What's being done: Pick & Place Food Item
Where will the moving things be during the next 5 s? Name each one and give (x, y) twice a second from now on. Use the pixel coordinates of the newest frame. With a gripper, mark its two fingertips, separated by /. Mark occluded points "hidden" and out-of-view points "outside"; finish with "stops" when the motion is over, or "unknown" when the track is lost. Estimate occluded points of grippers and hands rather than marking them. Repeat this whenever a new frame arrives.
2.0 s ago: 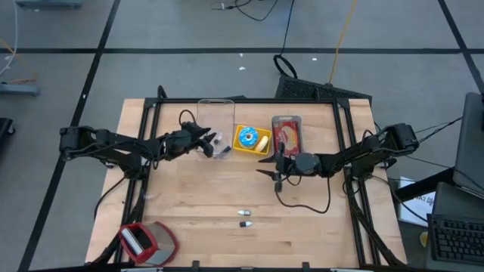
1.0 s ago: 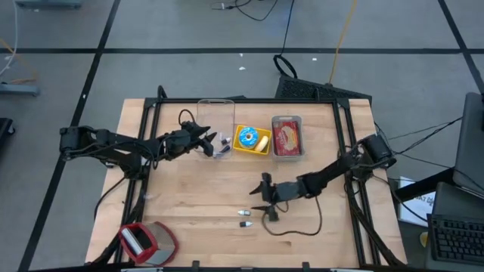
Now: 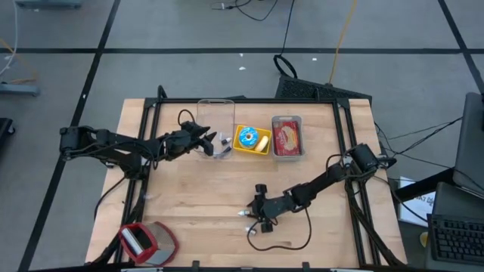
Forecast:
small white bottle with green label: (244, 213) (244, 212) (249, 190) (254, 169) (253, 171) stops
robot's left gripper: (211, 128)/(217, 132) (211, 128)/(217, 132) (219, 139)/(223, 143) (230, 158)/(231, 164) (252, 170)/(253, 178) (254, 172)/(255, 180) (254, 174)/(254, 175) (254, 172)/(255, 177) stops
robot's right gripper: (247, 215)/(247, 207) (247, 212)/(247, 210) (253, 186)/(253, 183) (258, 171)/(259, 169) (256, 174)/(257, 172) stops

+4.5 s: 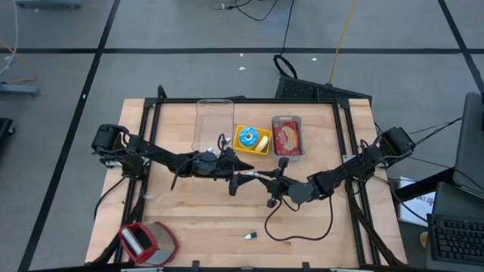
small white bottle with green label: (252, 174) (252, 173) (251, 171) (230, 151) (221, 147) (215, 147) (213, 151) stops
robot's left gripper: (254, 167)/(256, 177) (254, 168)/(256, 176) (255, 170)/(255, 173) (232, 146)/(233, 149) (217, 138)/(219, 140) (212, 136)/(216, 139) (211, 135)/(217, 140) (213, 134)/(219, 138) stops
robot's right gripper: (256, 176)/(257, 173) (255, 175)/(256, 173) (255, 176)/(256, 173) (258, 182)/(261, 174) (260, 182)/(262, 174) (260, 182)/(262, 174) (257, 195)/(258, 187) (259, 239)/(255, 228) (256, 240)/(252, 228) stops

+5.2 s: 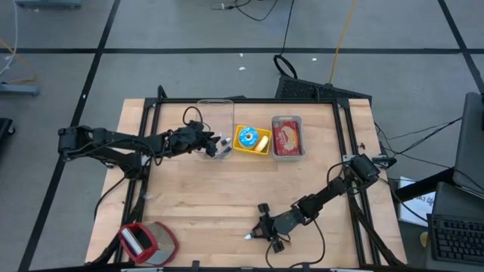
small dark bottle with white cap: (251, 236) (248, 208) (245, 180) (243, 168) (242, 167) hidden hidden hidden hidden hidden (211, 144)
robot's left gripper: (214, 133)/(220, 137) (221, 136)/(226, 141) (230, 151)/(231, 158) (239, 163)/(240, 172) (246, 165)/(247, 173) (246, 164)/(247, 167) (227, 136)/(228, 138) (211, 135)/(213, 136) (211, 137)/(217, 141) (205, 146)/(207, 153) (189, 148)/(190, 157)
robot's right gripper: (254, 236)/(252, 230) (250, 218)/(249, 216) (249, 180)/(249, 177) (246, 167)/(247, 165) (246, 167)/(247, 165) (245, 170)/(246, 166) (256, 179)/(258, 171) (270, 175)/(272, 168) (278, 171)/(279, 164) (283, 172)/(285, 165) (289, 175)/(290, 169)

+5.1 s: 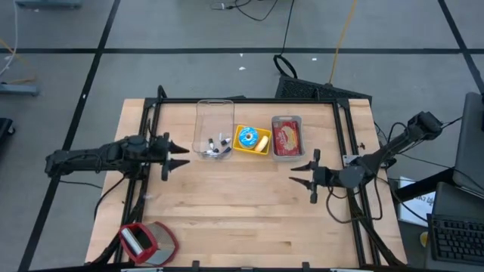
robot's right gripper: (290, 177)/(290, 170) (300, 172)/(300, 166) (303, 171)/(303, 165) (302, 161)/(302, 156) stops

